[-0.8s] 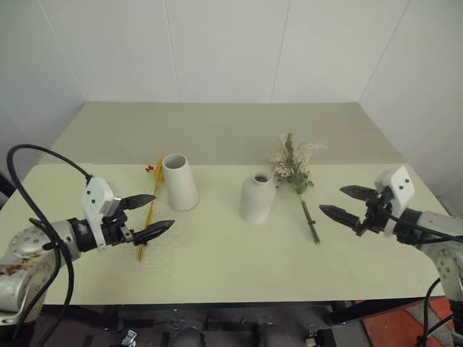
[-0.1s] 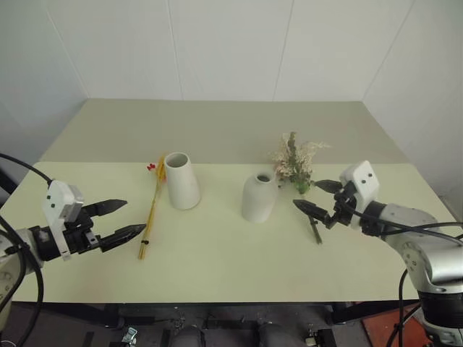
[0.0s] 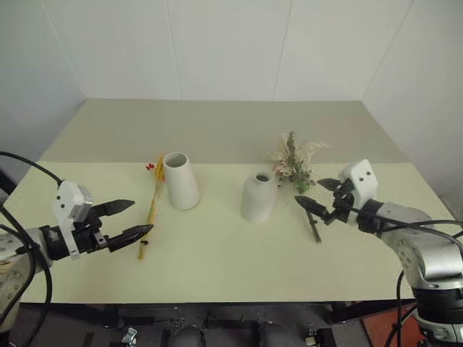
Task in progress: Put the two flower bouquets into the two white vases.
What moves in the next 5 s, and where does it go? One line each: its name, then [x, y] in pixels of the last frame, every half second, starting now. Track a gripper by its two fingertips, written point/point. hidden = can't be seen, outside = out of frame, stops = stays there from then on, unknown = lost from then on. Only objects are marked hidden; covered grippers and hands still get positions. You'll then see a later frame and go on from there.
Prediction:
dried rose and white flower bouquet: [297, 176] [299, 170] [301, 164] [313, 140] [299, 74] [284, 57] [271, 78] [265, 96] [265, 110] stops
left gripper: [154, 226]/[135, 202] [160, 217]/[143, 191] [166, 207]/[150, 180] [169, 203]/[155, 174] [164, 203]/[150, 174] [161, 205]/[148, 176] [160, 206]/[147, 177] [157, 203]/[142, 174] [145, 200]/[124, 177] [126, 210]/[117, 215] [147, 213]/[135, 216]
right gripper: [294, 197]/[316, 182] [297, 191]/[313, 175] [300, 186]/[309, 168] [309, 172]/[317, 166] [281, 110]/[289, 107] [260, 100]/[268, 99] [249, 125]/[257, 123] [251, 144]/[269, 137] [271, 175]/[294, 155] [267, 204]/[277, 174] [267, 204]/[277, 175]

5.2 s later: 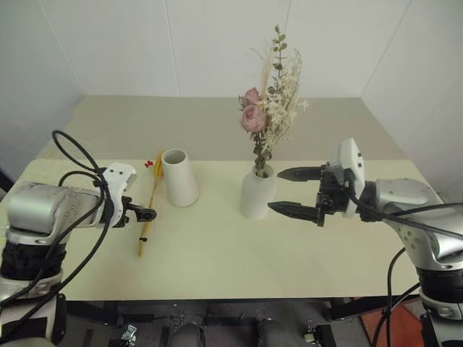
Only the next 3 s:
yellow wheat and flower bouquet: [152, 202] [152, 202] [139, 200] [120, 87] [145, 38] [178, 67] [175, 116]
left gripper: [156, 214]/[142, 217] [153, 220]/[145, 221] [131, 222]/[127, 223] [129, 130]/[126, 128] [156, 90]/[154, 87] [183, 120]/[176, 116] [182, 147]/[164, 137]

